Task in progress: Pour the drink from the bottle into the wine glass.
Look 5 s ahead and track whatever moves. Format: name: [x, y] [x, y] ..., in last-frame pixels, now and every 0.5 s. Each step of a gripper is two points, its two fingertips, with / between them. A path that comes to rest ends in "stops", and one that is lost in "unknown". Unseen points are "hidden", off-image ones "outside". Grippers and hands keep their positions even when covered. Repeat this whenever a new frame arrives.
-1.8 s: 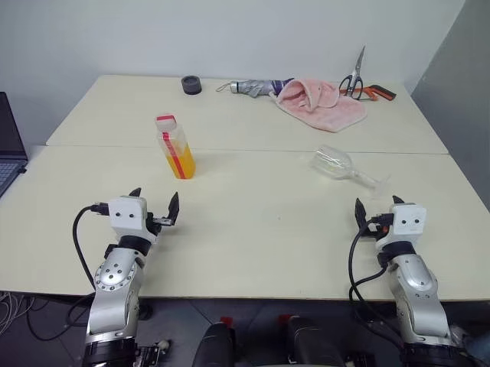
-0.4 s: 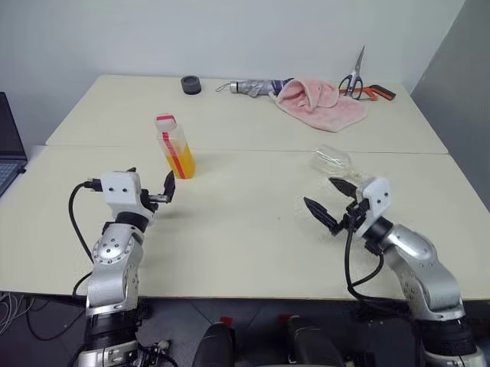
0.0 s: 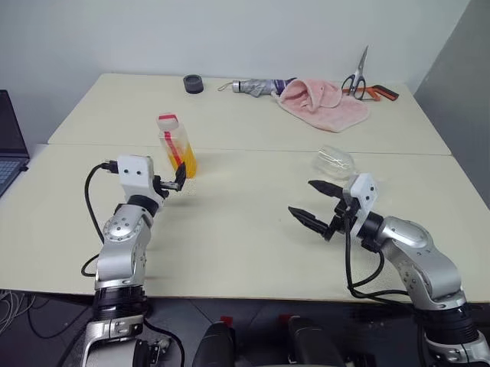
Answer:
clear bottle of orange drink: [177, 148] [177, 148] [177, 148] [177, 148] [177, 148] [178, 149] [178, 150] [195, 158] [256, 181] [286, 202] [287, 205]
bottle cap with red stripe: [166, 122] [166, 122] [166, 122] [166, 122] [166, 122] [168, 122] [171, 123] [188, 131] [256, 156] [289, 177] [291, 181]
left gripper: [147, 158]/[185, 161] [151, 146]/[188, 149] [155, 138]/[192, 142] [157, 134]/[193, 137] [158, 129]/[194, 132] [161, 129]/[192, 130] [165, 131]/[188, 132] [185, 138]/[207, 141] [260, 163]/[273, 174] [295, 186]/[302, 203] [297, 190]/[304, 207]
right gripper: [288, 207]/[308, 182] [280, 206]/[299, 180] [263, 201]/[277, 168] [261, 200]/[275, 167] [259, 199]/[272, 166] [257, 197]/[270, 165] [256, 194]/[270, 161] [272, 183]/[291, 153] [299, 197]/[322, 170] [279, 188]/[305, 161] [280, 192]/[296, 167]

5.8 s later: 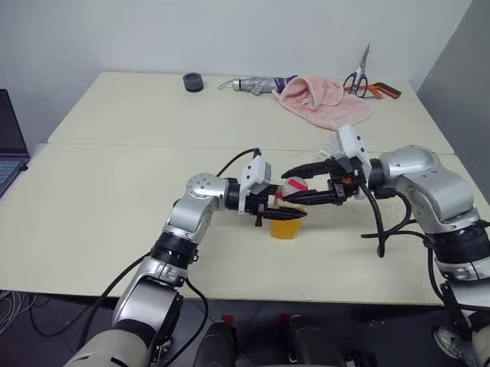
clear bottle of orange drink: [289, 211] [289, 204] [293, 199] [292, 199] [291, 196] [290, 194] [291, 193] [292, 193] [291, 193] stops
bottle cap with red stripe: [295, 188] [295, 181] [300, 177] [301, 177] [298, 174] [296, 171] [298, 171] [301, 171] [300, 171] [297, 171] [295, 172]
left gripper: [299, 196]/[307, 214] [298, 188]/[305, 205] [301, 185]/[309, 201] [302, 185]/[309, 201] [301, 182]/[308, 199] stops
right gripper: [282, 199]/[281, 177] [282, 188]/[304, 162] [277, 174]/[305, 158] [282, 167]/[301, 159] [282, 177]/[302, 160] [282, 187]/[302, 160] [280, 177]/[310, 157] [283, 166]/[310, 154] [282, 168]/[299, 157] [282, 179]/[291, 158] [283, 184]/[304, 151]

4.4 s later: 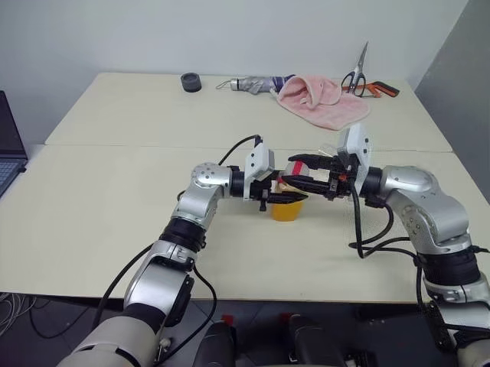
right gripper: [282, 177]/[288, 159] [284, 187]/[304, 153] [276, 174]/[305, 145] [285, 173]/[315, 147] [286, 174]/[317, 148] [289, 176]/[319, 149] [292, 177]/[322, 151] [294, 177]/[325, 150] [301, 174]/[332, 149] [298, 177]/[328, 151] [296, 180]/[325, 154]

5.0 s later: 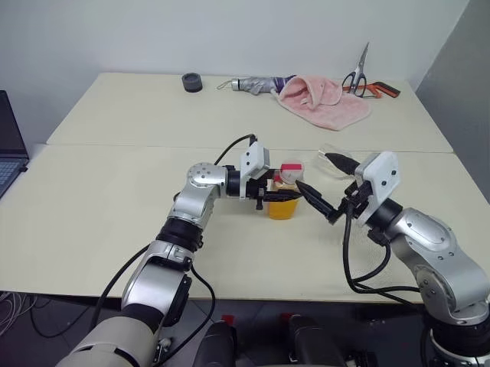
clear bottle of orange drink: [286, 191] [286, 191] [286, 192] [286, 193] [284, 192] [282, 191] [258, 180] [202, 154] [168, 150] [165, 149] [164, 149]
bottle cap with red stripe: [292, 171] [292, 171] [292, 171] [292, 171] [310, 169] [350, 195] [364, 230] hidden hidden hidden hidden
left gripper: [296, 177]/[304, 194] [296, 177]/[304, 194] [296, 178]/[304, 195] [296, 178]/[304, 196] [294, 177]/[302, 194] [292, 176]/[299, 193] [264, 164]/[274, 178] [198, 136]/[216, 144] [159, 131]/[181, 135] [149, 135]/[183, 141] [147, 151]/[181, 158]
right gripper: [296, 180]/[325, 154] [301, 194]/[326, 167] [283, 184]/[306, 156] [277, 172]/[290, 155] [296, 170]/[309, 156] [334, 193]/[352, 183] [325, 220]/[346, 205] [271, 205]/[289, 174] [228, 193]/[248, 165] [222, 195]/[242, 165] [233, 208]/[250, 177]

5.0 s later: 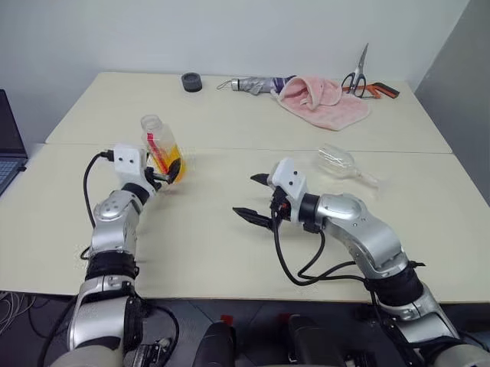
clear bottle of orange drink: [164, 149] [164, 149] [164, 149] [164, 149] [164, 149] [157, 151] [153, 152] stops
clear wine glass: [347, 169] [347, 169] [347, 169] [347, 169] [345, 170] [304, 144] [284, 143] [281, 156] [249, 154] [247, 160] [246, 161]
left gripper: [147, 151]/[181, 158] [160, 174]/[191, 188] [244, 180]/[258, 212] [252, 182]/[266, 214] [259, 183]/[272, 216] [236, 182]/[253, 210] [226, 181]/[243, 208] [222, 179]/[240, 206] [204, 165]/[224, 190] [205, 156]/[227, 182] [207, 154]/[228, 180]
right gripper: [233, 208]/[250, 177] [292, 203]/[315, 175] [335, 191]/[360, 158] [343, 186]/[360, 165] [351, 180]/[358, 171] [304, 163]/[312, 158] [279, 162]/[289, 159] [272, 174]/[283, 171] [240, 174]/[251, 171] [238, 177]/[253, 172] [233, 182]/[258, 168]

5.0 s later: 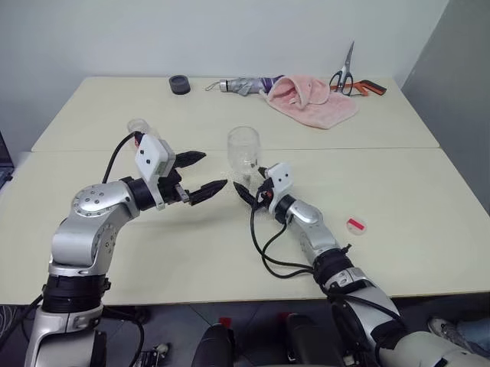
clear bottle of orange drink: [153, 152] [153, 152] [157, 151] [159, 150] [160, 149] [162, 149] [162, 149] [163, 148] [206, 125] [216, 119] [219, 109]
left gripper: [207, 154]/[228, 180] [207, 158]/[230, 183] [180, 174]/[208, 191] [138, 171]/[173, 177] [140, 160]/[175, 166] [143, 149]/[176, 154] [147, 145]/[181, 152] [152, 143]/[175, 148] [198, 119]/[219, 128] [215, 108]/[227, 123] [225, 93]/[230, 112]
right gripper: [233, 182]/[258, 168] [248, 204]/[268, 184] [263, 213]/[279, 183] [261, 221]/[276, 189] [257, 227]/[271, 192] [253, 233]/[266, 195] [244, 219]/[259, 180] [246, 217]/[261, 178] [268, 185]/[292, 156] [268, 176]/[295, 148] [269, 171]/[297, 143]

